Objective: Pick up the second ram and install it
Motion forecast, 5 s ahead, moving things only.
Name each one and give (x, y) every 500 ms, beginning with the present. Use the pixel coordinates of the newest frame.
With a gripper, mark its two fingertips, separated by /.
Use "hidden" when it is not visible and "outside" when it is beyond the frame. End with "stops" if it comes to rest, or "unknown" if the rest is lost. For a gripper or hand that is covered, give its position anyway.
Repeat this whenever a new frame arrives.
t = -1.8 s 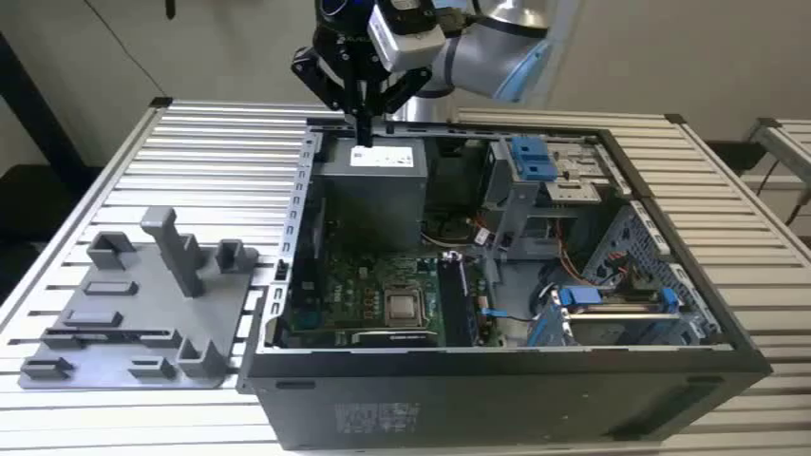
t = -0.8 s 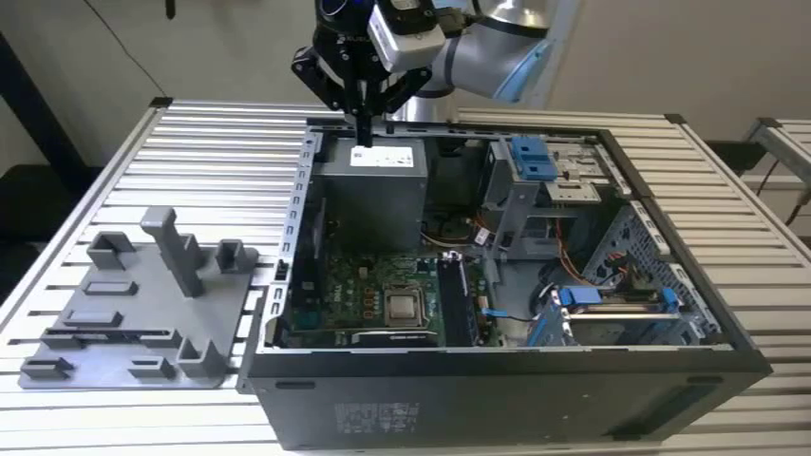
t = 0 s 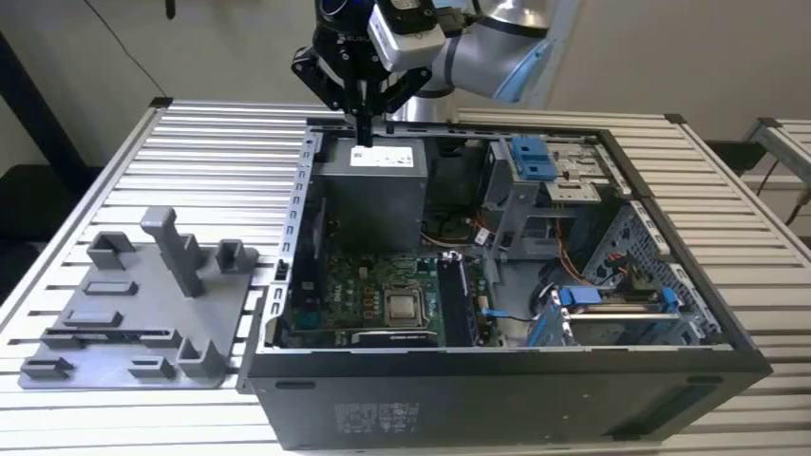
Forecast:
gripper: (365, 140)/(365, 140) (363, 140)/(363, 140) (359, 140)/(358, 140) (350, 140)/(350, 140) (343, 140)/(342, 140) (333, 140)/(333, 140) (321, 140)/(321, 140) (309, 140)/(308, 140) (299, 140)/(298, 140) (288, 140)/(287, 140) (276, 140)/(275, 140)

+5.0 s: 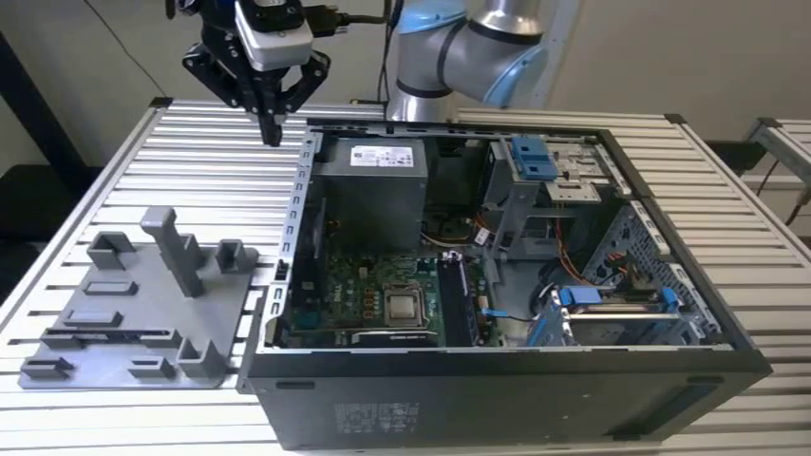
gripper: (276, 140)/(275, 140) (258, 140)/(258, 140) (242, 140)/(241, 140) (227, 141)/(227, 141) (212, 141)/(211, 140) (197, 141)/(197, 140) (185, 140)/(185, 140) (174, 140)/(174, 140) (163, 140)/(162, 140) (149, 140)/(148, 140) (134, 140)/(134, 140)

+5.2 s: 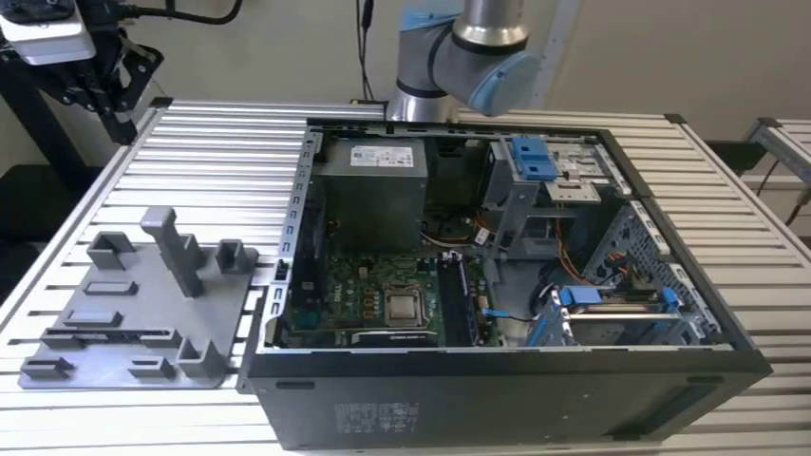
gripper: (128, 140)/(128, 140) (112, 140)/(112, 140) (98, 140)/(97, 140) (86, 140)/(86, 140) (85, 140)/(84, 140) (83, 143)/(82, 143) (78, 149)/(77, 149) (72, 158)/(71, 158) (64, 168)/(64, 168) (56, 179)/(55, 179) (46, 190)/(45, 190)

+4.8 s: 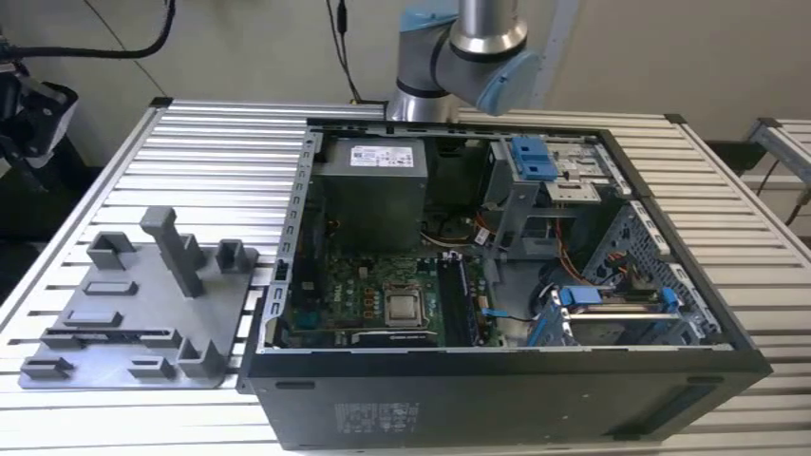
gripper: (50, 186)/(49, 186) (41, 197)/(40, 196) (33, 203)/(32, 203) (30, 204)/(29, 204) stops

